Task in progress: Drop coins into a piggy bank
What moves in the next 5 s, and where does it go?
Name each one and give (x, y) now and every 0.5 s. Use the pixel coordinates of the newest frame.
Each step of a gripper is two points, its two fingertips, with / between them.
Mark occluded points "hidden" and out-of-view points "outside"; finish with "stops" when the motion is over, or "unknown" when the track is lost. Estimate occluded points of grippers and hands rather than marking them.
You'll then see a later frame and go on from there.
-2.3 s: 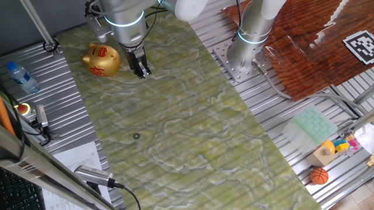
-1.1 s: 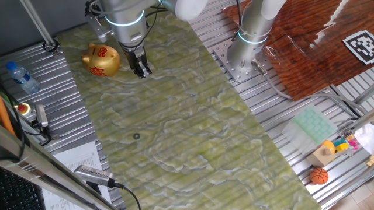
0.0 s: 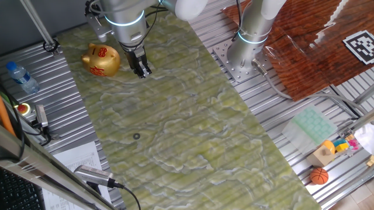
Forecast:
gripper: (141, 77)/(141, 77) (141, 77)/(141, 77) (141, 77)/(141, 77) (139, 79)/(139, 79) (136, 91)/(136, 91) (134, 101)/(134, 101) (131, 106)/(131, 106) (129, 109)/(129, 109) (133, 117)/(133, 117) (133, 121)/(133, 121) (132, 125)/(132, 125)

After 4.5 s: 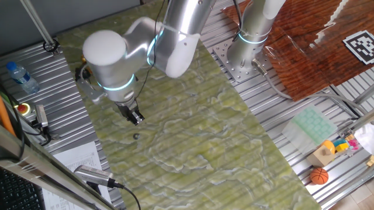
gripper: (133, 121)/(133, 121) (132, 125)/(132, 125) (135, 128)/(134, 128) (137, 132)/(134, 128) (137, 134)/(134, 131) (139, 137)/(132, 131) stops

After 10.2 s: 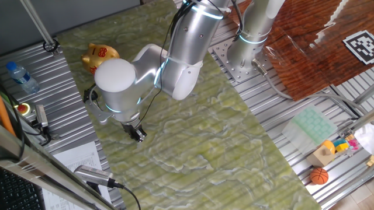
gripper: (137, 138)/(133, 134) (136, 132)/(132, 128) (132, 115)/(128, 112) (127, 92)/(122, 89) (125, 75)/(120, 73) (121, 68)/(115, 67) (116, 62)/(111, 61) (116, 61)/(110, 61) (116, 62)/(110, 61) (116, 61)/(111, 60) (112, 54)/(106, 52)

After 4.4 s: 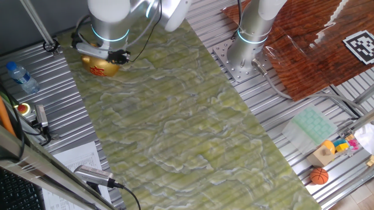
gripper: (116, 62)/(110, 60) (114, 55)/(108, 54) (106, 50)/(100, 50) (103, 49)/(97, 49) stops

